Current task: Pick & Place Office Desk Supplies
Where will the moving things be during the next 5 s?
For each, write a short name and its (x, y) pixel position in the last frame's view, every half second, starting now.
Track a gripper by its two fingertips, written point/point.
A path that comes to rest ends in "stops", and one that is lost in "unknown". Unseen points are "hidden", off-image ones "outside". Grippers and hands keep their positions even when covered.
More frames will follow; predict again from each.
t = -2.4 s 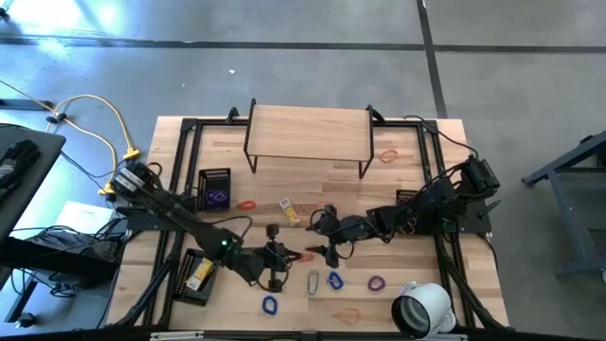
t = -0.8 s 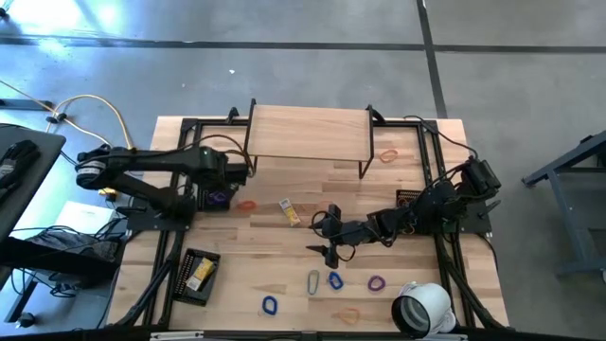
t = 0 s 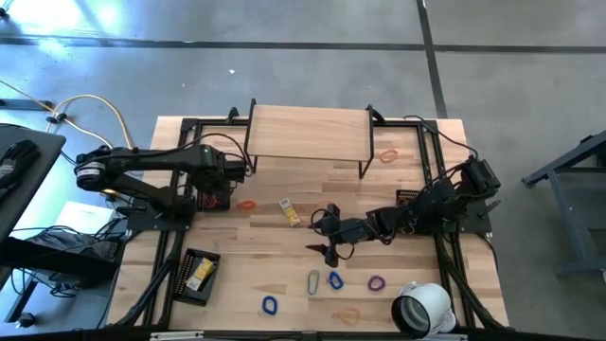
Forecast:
robot's left gripper: (201, 183)/(206, 186) (226, 189)/(229, 194) (238, 199)/(244, 210) (273, 205)/(269, 226) (287, 215)/(278, 232) (292, 204)/(283, 221) (293, 203)/(286, 219) (292, 206)/(285, 222) (292, 206)/(286, 223) (290, 209)/(286, 223) (278, 205)/(278, 215)
robot's right gripper: (306, 247)/(307, 229) (306, 249)/(308, 231) (306, 249)/(308, 231) (306, 249)/(308, 232) (309, 254)/(309, 236) (312, 261)/(313, 244) stops

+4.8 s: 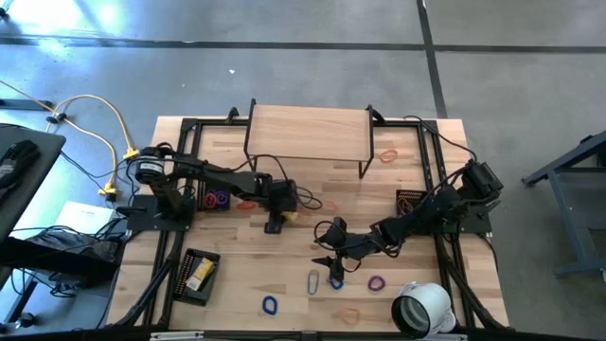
yellow and white eraser: (285, 213) (281, 212) (281, 212) (281, 212) (281, 212) (281, 212) (278, 213) (261, 216) (236, 232) (212, 254) (205, 267)
robot's left gripper: (287, 209)/(285, 220) (271, 206)/(271, 214) (284, 203)/(284, 212) (281, 201)/(278, 218) (279, 200)/(276, 219) (275, 203)/(275, 221) (271, 210)/(271, 221) (264, 212)/(265, 216) (224, 245)/(227, 249) (203, 268)/(208, 271) (194, 280)/(199, 282)
robot's right gripper: (312, 260)/(314, 243) (312, 260)/(314, 243) (312, 259)/(313, 241) (312, 259)/(314, 242) (312, 259)/(314, 242) (312, 259)/(314, 242) (313, 259)/(315, 242) (313, 259)/(315, 242) (311, 253)/(313, 236) (304, 248)/(304, 229) (298, 234)/(300, 216)

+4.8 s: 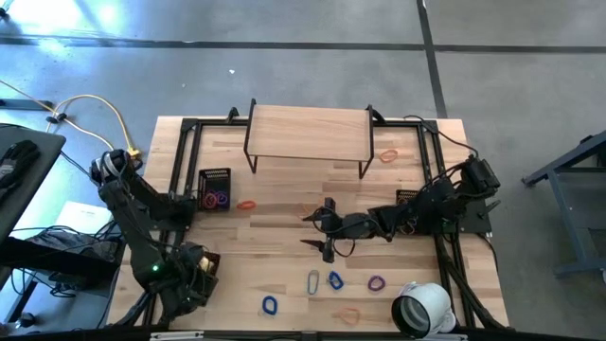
yellow and white eraser: (205, 266) (205, 269) (205, 271) (206, 278) stops
robot's left gripper: (196, 275)/(200, 278) (189, 282)/(194, 284) (188, 281)/(198, 285) (208, 270)/(219, 277) (240, 217)/(246, 230) (247, 203)/(254, 215) (246, 197)/(254, 207) (245, 196)/(251, 206) (244, 199)/(251, 208) (244, 204)/(250, 212) (249, 211)/(249, 211)

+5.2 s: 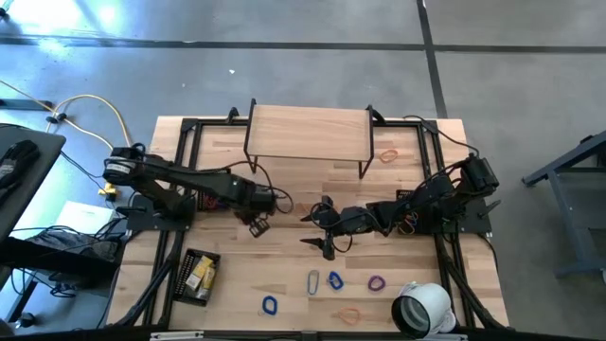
robot's left gripper: (251, 216)/(251, 216) (224, 199)/(224, 199) (214, 184)/(214, 184) (218, 185)/(219, 185) (210, 183)/(214, 184) (207, 185)/(217, 188) (220, 188)/(228, 193) (244, 230)/(248, 239) (262, 249)/(265, 259) stops
robot's right gripper: (300, 240)/(300, 222) (300, 240)/(300, 222) (300, 240)/(300, 222) (300, 240)/(300, 222) (300, 240)/(300, 222) (300, 240)/(300, 222) (304, 246)/(303, 227) (320, 230)/(324, 211) (323, 228)/(327, 209) (328, 223)/(333, 207) (325, 222)/(327, 206)

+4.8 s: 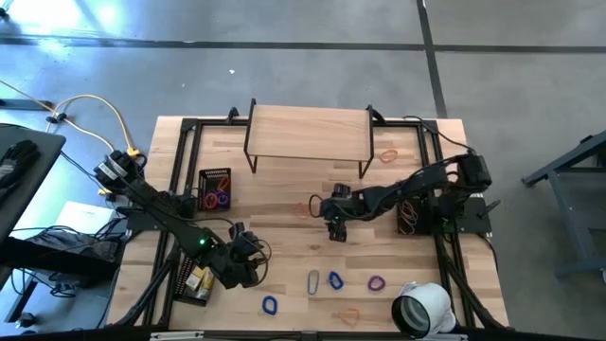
robot's right gripper: (326, 223)/(328, 207) (325, 220)/(329, 205) (330, 212)/(332, 205) (330, 209)/(330, 209) (348, 214)/(348, 214) (399, 216)/(399, 216) (407, 215)/(408, 215) (405, 212)/(405, 212) (400, 216)/(409, 212) (371, 220)/(378, 209) (361, 283)/(354, 269)

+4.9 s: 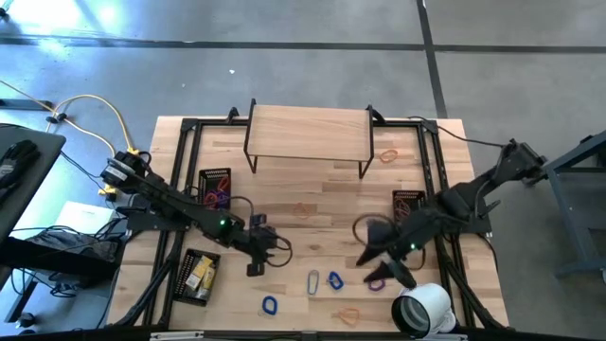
purple hair tie: (376, 283) (376, 283) hidden hidden hidden hidden hidden hidden hidden (323, 244) (315, 243)
robot's left gripper: (274, 245)/(274, 256) (274, 248)/(274, 259) (269, 260)/(268, 271) (268, 263)/(267, 275) (268, 263)/(267, 275) (268, 262)/(268, 274) (269, 262)/(268, 274) (269, 263)/(268, 274) (271, 262)/(271, 273) (299, 258)/(297, 270) (307, 244)/(307, 256)
robot's right gripper: (361, 279)/(356, 265) (347, 287)/(339, 270) (360, 278)/(362, 262) (366, 283)/(364, 268) (370, 282)/(368, 268) (375, 284)/(372, 270) (371, 287)/(368, 274) (365, 277)/(365, 274) (363, 250)/(363, 250) (327, 237)/(327, 237) (315, 236)/(315, 236)

